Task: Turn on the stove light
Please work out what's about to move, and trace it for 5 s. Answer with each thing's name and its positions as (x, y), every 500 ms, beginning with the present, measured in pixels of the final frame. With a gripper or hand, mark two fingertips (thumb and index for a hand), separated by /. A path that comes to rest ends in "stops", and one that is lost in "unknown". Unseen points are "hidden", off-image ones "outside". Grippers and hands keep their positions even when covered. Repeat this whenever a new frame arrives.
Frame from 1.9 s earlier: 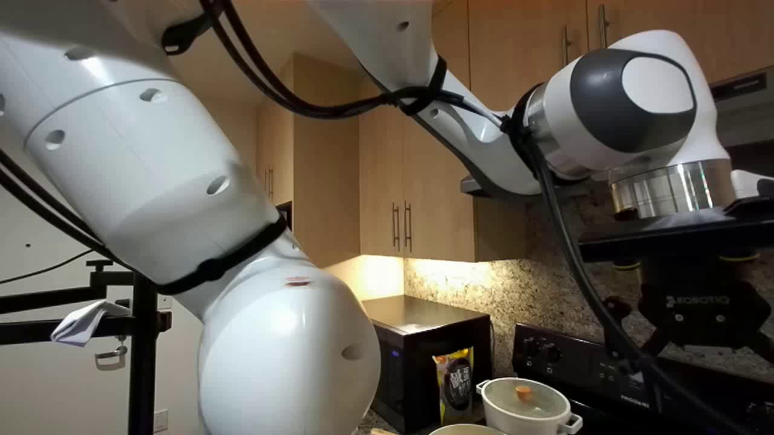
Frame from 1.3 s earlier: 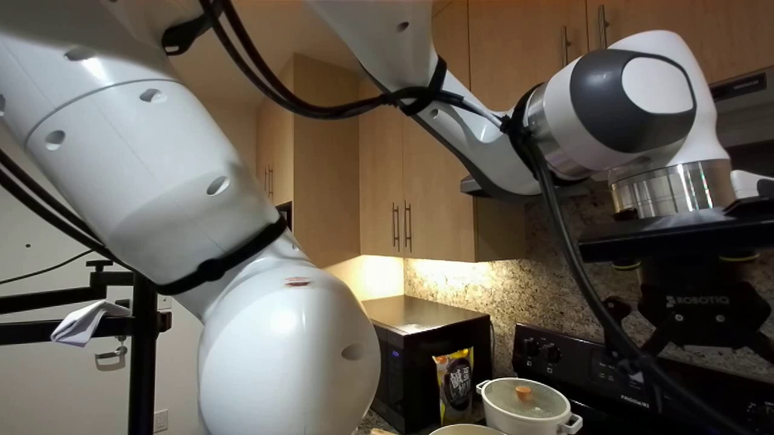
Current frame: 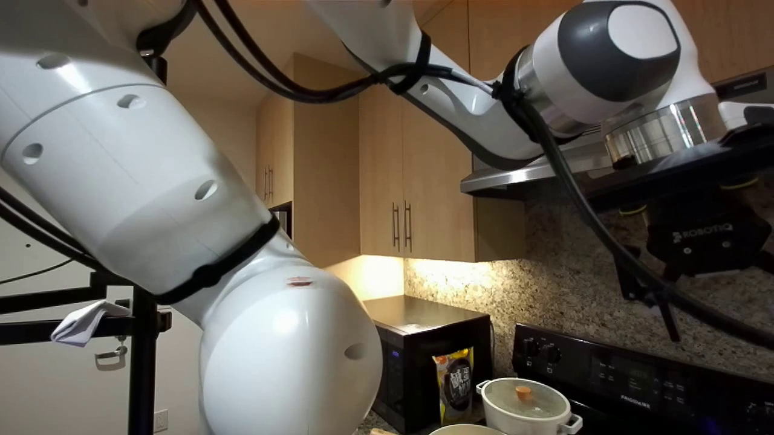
gripper: outside/(684, 342) outside/(700, 255) outside/(676, 209) (754, 154)/(665, 189) outside/(679, 184) (753, 108)/(668, 151) (721, 77)/(650, 122) (697, 65)/(636, 108) (666, 39)/(613, 83) (664, 44)/(612, 86) (648, 57)/(598, 96)

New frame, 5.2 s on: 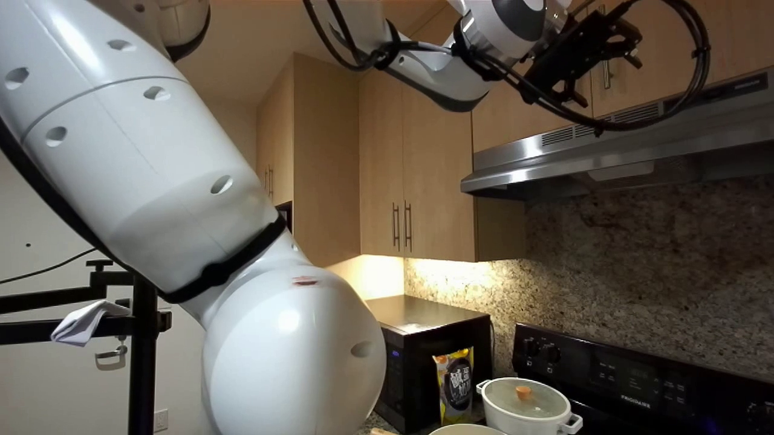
human hand: outside outside outside outside (1, 365)/(17, 370) (21, 363)/(44, 372) (32, 361)/(57, 370) (33, 377)/(54, 391) (39, 382)/(62, 398) (36, 392)/(62, 407) (31, 401)/(56, 418)
gripper: (636, 67)/(587, 103) (636, 72)/(587, 105) (642, 73)/(596, 104) (626, 91)/(582, 115) (643, 90)/(597, 115) (672, 89)/(621, 115) (662, 93)/(613, 115) (669, 90)/(617, 109) (686, 95)/(631, 110) (684, 92)/(630, 105) (697, 92)/(640, 104)

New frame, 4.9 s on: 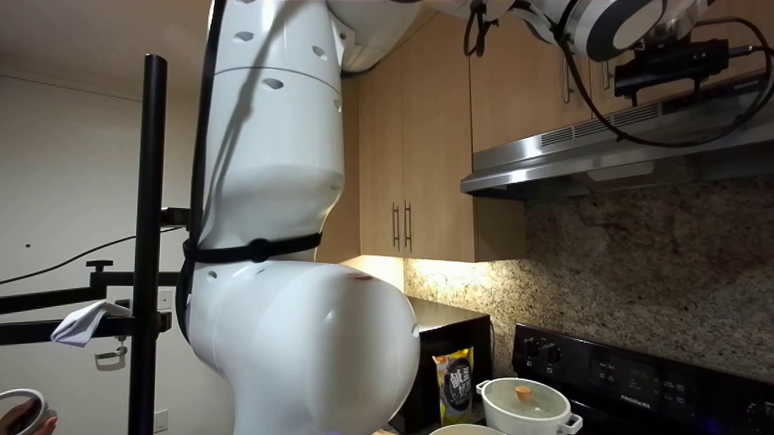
gripper: (694, 92)/(638, 103) (707, 97)/(649, 109) (705, 97)/(648, 109) (704, 97)/(647, 109) (709, 96)/(651, 108) (701, 92)/(645, 104) (693, 96)/(639, 108) (709, 91)/(652, 103) (718, 91)/(659, 104) (714, 95)/(656, 107) (709, 94)/(652, 106)

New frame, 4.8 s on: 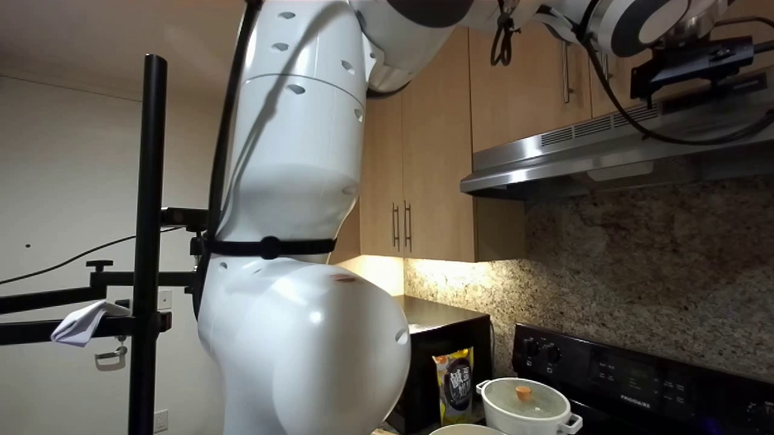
gripper: (710, 94)/(653, 106) (709, 94)/(652, 106) (702, 97)/(646, 108) (692, 102)/(638, 112) (692, 102)/(638, 112) (699, 97)/(644, 109) (713, 92)/(655, 106) (717, 93)/(656, 110) (729, 105)/(663, 122) (723, 131)/(655, 145) (684, 159)/(621, 168)

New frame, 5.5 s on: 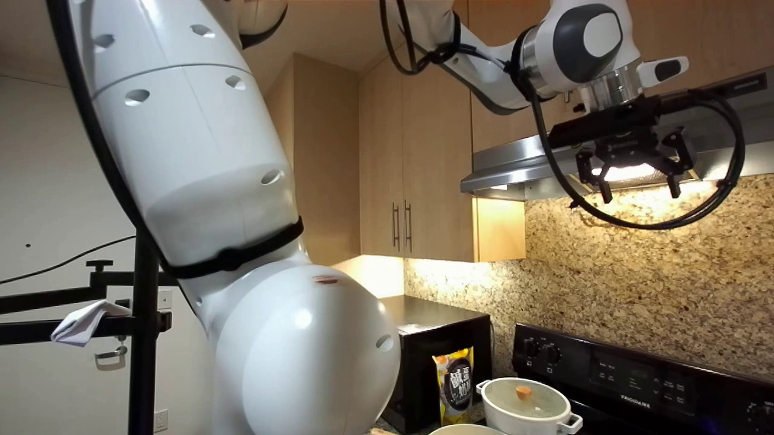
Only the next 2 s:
gripper: (674, 197)/(612, 202) (681, 230)/(616, 231) (685, 263)/(617, 262) (661, 293)/(597, 289) (662, 302)/(597, 297)

